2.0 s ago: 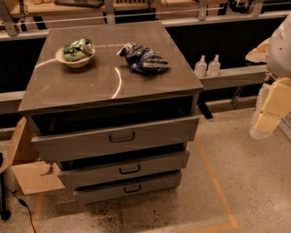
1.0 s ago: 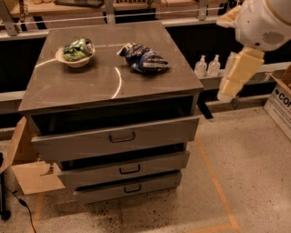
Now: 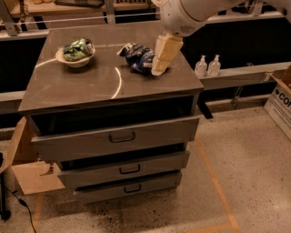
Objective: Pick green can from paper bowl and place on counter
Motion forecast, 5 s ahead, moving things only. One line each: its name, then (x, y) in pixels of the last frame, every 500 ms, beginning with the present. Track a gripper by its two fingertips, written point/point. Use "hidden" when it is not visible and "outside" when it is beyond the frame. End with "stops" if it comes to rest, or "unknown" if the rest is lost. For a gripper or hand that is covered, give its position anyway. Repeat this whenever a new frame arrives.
robot gripper: (156, 74)/(155, 62) (149, 73)/(148, 61) (130, 70)/(130, 60) (118, 62)/(117, 53) (106, 58)/(107, 50) (92, 56)/(94, 48) (76, 55)/(79, 46) (68, 56)/(72, 46) (66, 56)/(71, 46) (67, 55)/(71, 46) (72, 51)/(74, 44)

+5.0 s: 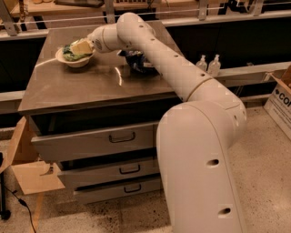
green can: (79, 50) (81, 43) (88, 42) (97, 44) (107, 46) (98, 53) (88, 61) (83, 68) (82, 71) (83, 72) (88, 74)
robot gripper: (72, 51)/(74, 44) (75, 43)/(77, 37) (82, 40)/(84, 35) (92, 41)/(93, 36) (101, 41)/(102, 37) (92, 50)/(94, 45) (84, 58)/(85, 53) (78, 66)/(80, 60) (77, 70)/(80, 64) (75, 73)/(79, 65) (68, 79)/(77, 63)

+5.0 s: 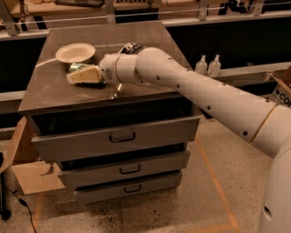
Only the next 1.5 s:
robot gripper: (68, 79)/(77, 63) (70, 78)/(79, 61) (85, 73)/(93, 57) (97, 69)/(104, 53)

